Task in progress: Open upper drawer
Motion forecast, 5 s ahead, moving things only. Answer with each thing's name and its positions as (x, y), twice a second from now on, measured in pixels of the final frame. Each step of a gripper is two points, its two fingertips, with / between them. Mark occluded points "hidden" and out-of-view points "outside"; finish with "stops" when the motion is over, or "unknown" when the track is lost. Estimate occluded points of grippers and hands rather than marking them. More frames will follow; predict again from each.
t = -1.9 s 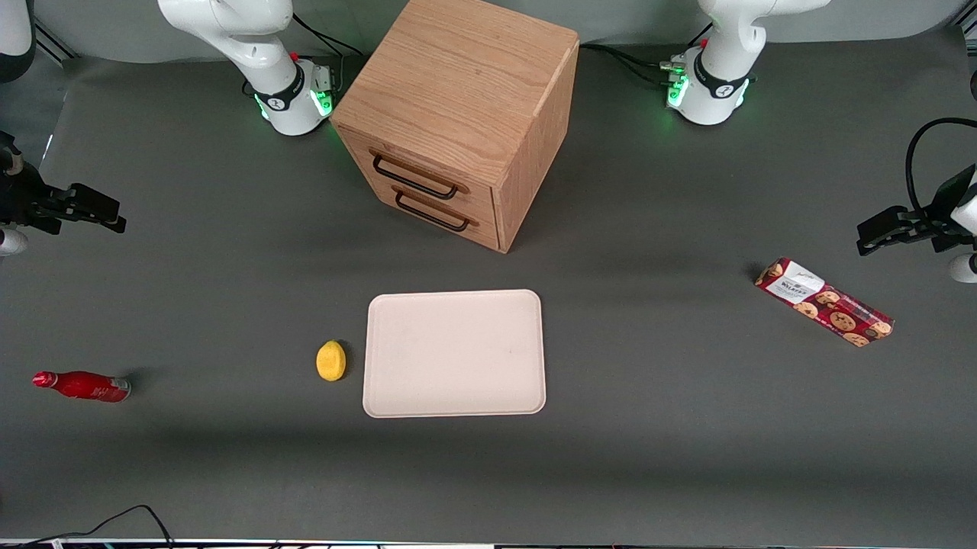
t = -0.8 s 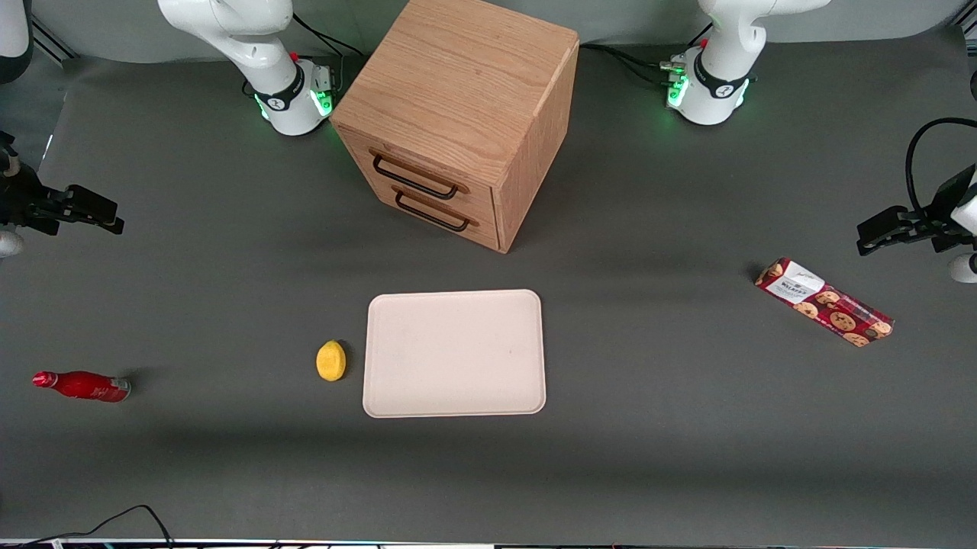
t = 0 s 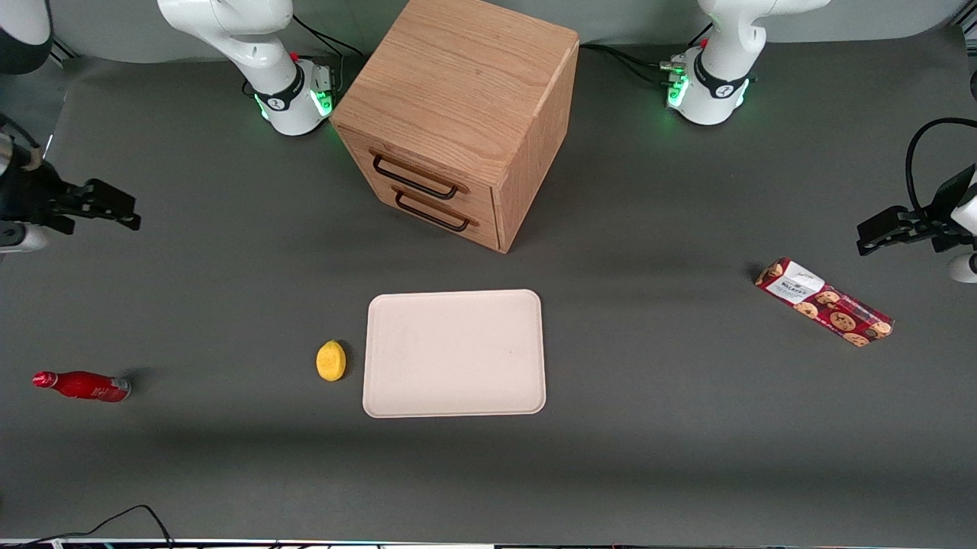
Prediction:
gripper: (78, 229)/(139, 225) (181, 207)/(238, 189) (285, 178)/(336, 147) (353, 163)/(396, 126) (352, 177)/(393, 137) (354, 204)/(388, 160) (361, 219)/(393, 179) (372, 216)/(401, 178) (382, 210)/(409, 173) stops

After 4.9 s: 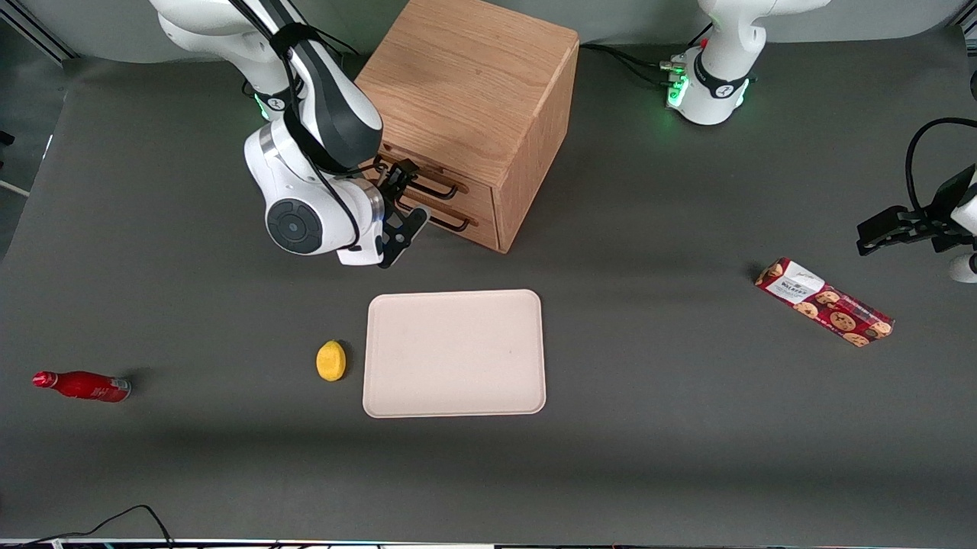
wooden upper drawer with black handle: (452, 119) (451, 120) (447, 127) (442, 135) (437, 145) (430, 157) (424, 168) (418, 179) (410, 191) (406, 200) (401, 209)
gripper: (387, 209)/(413, 174) (393, 212)/(418, 178) (400, 223)/(423, 187) (402, 231)/(424, 192) (389, 248)/(410, 210) (377, 267)/(396, 228) (374, 278)/(392, 239) (364, 293)/(382, 253) (358, 307)/(375, 266) (356, 316)/(373, 275) (351, 329)/(368, 288)

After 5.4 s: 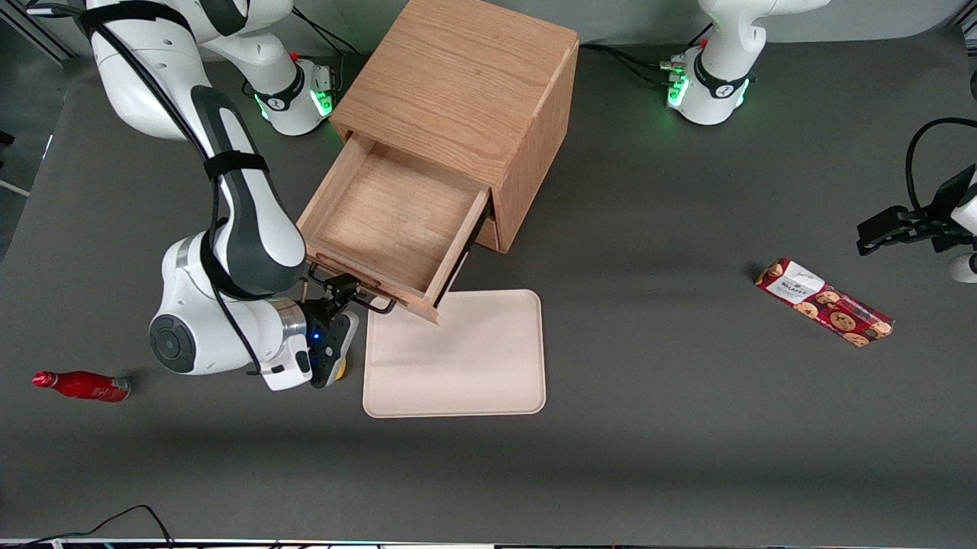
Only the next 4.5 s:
gripper: (347, 336)/(364, 294) (338, 346)/(355, 305) (335, 351)/(352, 309) (335, 351)/(351, 309) (328, 350)/(344, 306) (287, 342)/(313, 294) (200, 306)/(251, 274) (177, 296)/(234, 275) (161, 257)/(219, 246) (125, 253)/(183, 247)

